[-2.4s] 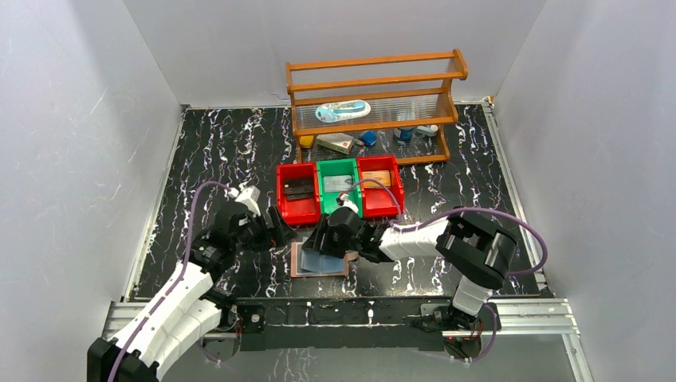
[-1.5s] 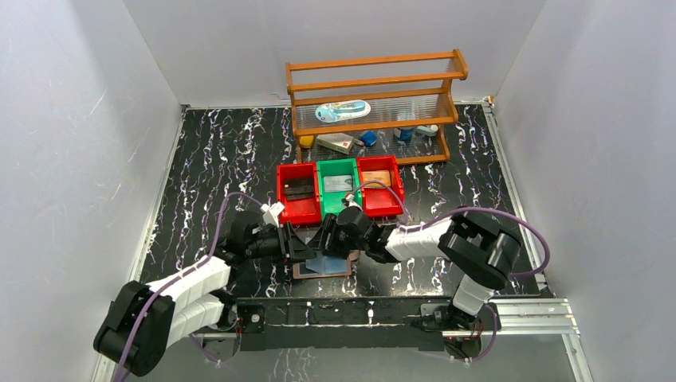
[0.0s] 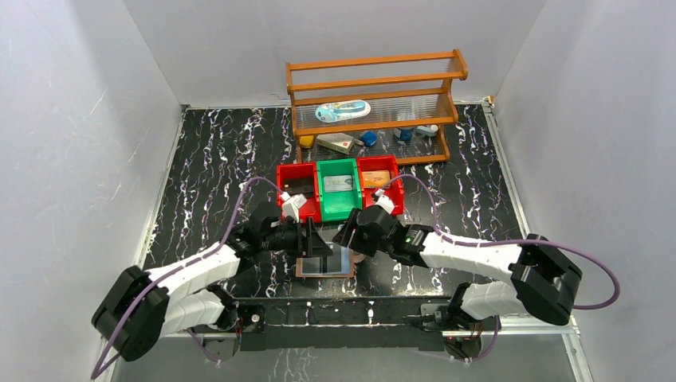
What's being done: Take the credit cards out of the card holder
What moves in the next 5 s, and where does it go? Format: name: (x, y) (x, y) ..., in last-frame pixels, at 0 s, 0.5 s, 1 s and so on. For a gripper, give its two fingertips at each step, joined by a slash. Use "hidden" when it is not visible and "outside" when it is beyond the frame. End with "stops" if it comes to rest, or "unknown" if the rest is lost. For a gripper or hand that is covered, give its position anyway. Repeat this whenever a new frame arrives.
robot's left gripper: (322, 253)/(332, 253) (289, 243)/(313, 241) (279, 238)/(306, 236) (300, 244)/(320, 244) (315, 251)/(331, 249) (317, 259)/(330, 257) (321, 258)/(329, 257) (323, 259)/(328, 258) (324, 262)/(328, 261) (325, 262)/(325, 262) (322, 264)/(323, 264)

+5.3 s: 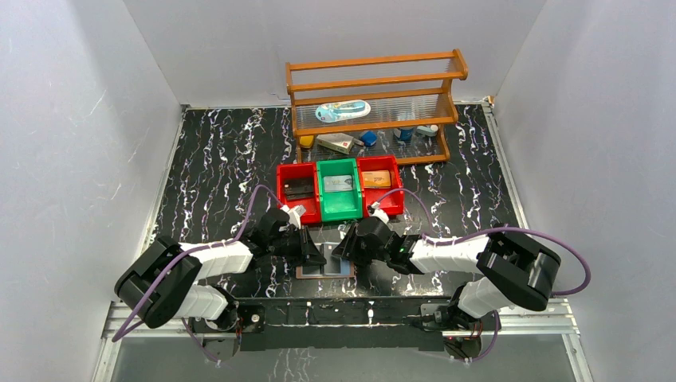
robot's right gripper: (333, 252)/(343, 256) (333, 252)/(343, 256) (333, 253)/(343, 256) (332, 253)/(342, 256) (332, 253)/(342, 256) (326, 251)/(335, 253) (327, 256)/(337, 259) (323, 256)/(332, 259) (324, 256)/(333, 259) (326, 256)/(335, 259) (321, 258)/(330, 260)

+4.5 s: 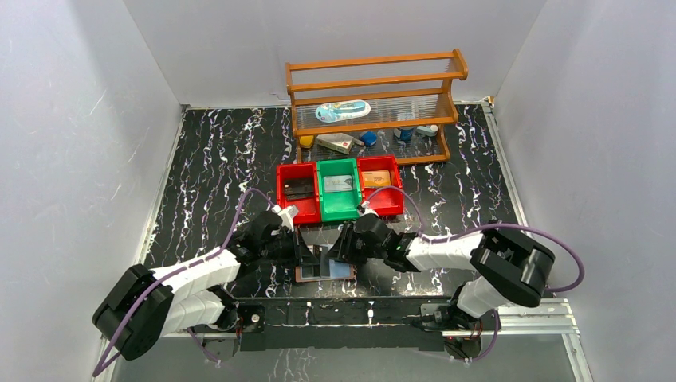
black credit card: (319, 262) (318, 262) (312, 261) (307, 253) (297, 244) (284, 239) (291, 223) (295, 209) hidden hidden hidden
robot's left gripper: (318, 262)/(318, 262) (318, 262)/(319, 262) (319, 262)/(319, 262) (311, 252)/(311, 252) (294, 242)/(294, 242) (286, 239)/(286, 239) (291, 224)/(291, 224) (291, 200)/(291, 200) (295, 184)/(295, 184) stops

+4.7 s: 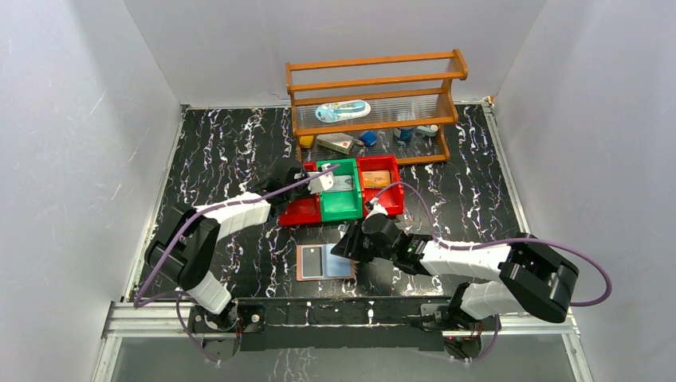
robot's left gripper: (294, 181)/(294, 181) (294, 180)/(295, 183) (293, 183)/(294, 184) (294, 183)/(294, 183) (293, 182)/(296, 189) (282, 162)/(296, 177) (266, 211)/(289, 213) (268, 227)/(290, 226) (295, 249)/(306, 248) (300, 258)/(311, 256) (304, 261)/(310, 260)
robot's right gripper: (332, 250)/(341, 253) (333, 249)/(342, 252) (334, 250)/(343, 253) (335, 250)/(344, 252) (335, 249)/(345, 252) (334, 250)/(344, 253) (319, 256)/(330, 258) (315, 259)/(323, 261) stops

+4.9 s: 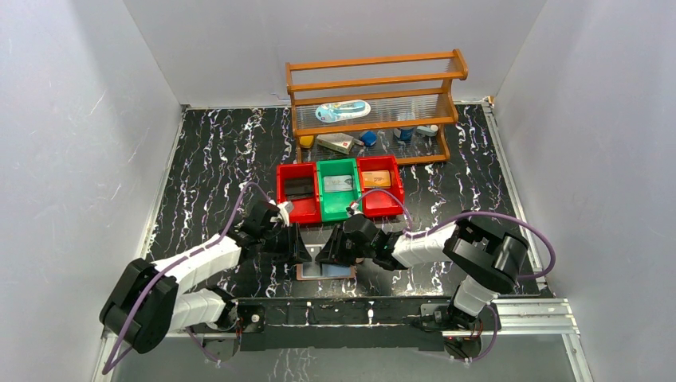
robot's right gripper: (317, 258)/(324, 261) (318, 259)/(323, 261) (319, 260)/(324, 262) (318, 257)/(325, 260) (322, 260)/(322, 260) (328, 259)/(328, 259) (332, 260)/(332, 260) (331, 260)/(334, 261) (326, 258)/(331, 260) (327, 259)/(329, 260) (331, 260)/(332, 260)

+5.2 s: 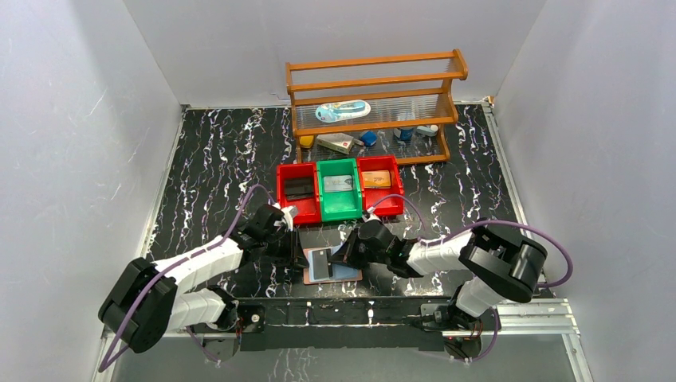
black credit card with chip: (322, 264) (323, 264) (323, 264) (321, 264) (323, 264) (330, 261) (337, 258) (345, 254) (343, 254) (336, 252) (331, 255)
robot's left gripper: (307, 266)/(309, 266) (310, 260)/(320, 260) (317, 265)/(324, 264) (318, 266)/(322, 266) (315, 265)/(320, 265) (317, 267)/(320, 266) (317, 267)/(320, 266) (307, 260)/(318, 259) (307, 247)/(322, 245) (314, 247)/(324, 245) (324, 252)/(326, 252)
robot's right gripper: (331, 259)/(332, 259) (330, 259)/(331, 259) (331, 260)/(331, 260) (326, 260)/(329, 262) (332, 259)/(332, 259) (333, 259)/(335, 261) (330, 260)/(331, 260) (349, 251)/(349, 252) (345, 251)/(345, 251) (341, 251)/(341, 251) (337, 251)/(337, 251)

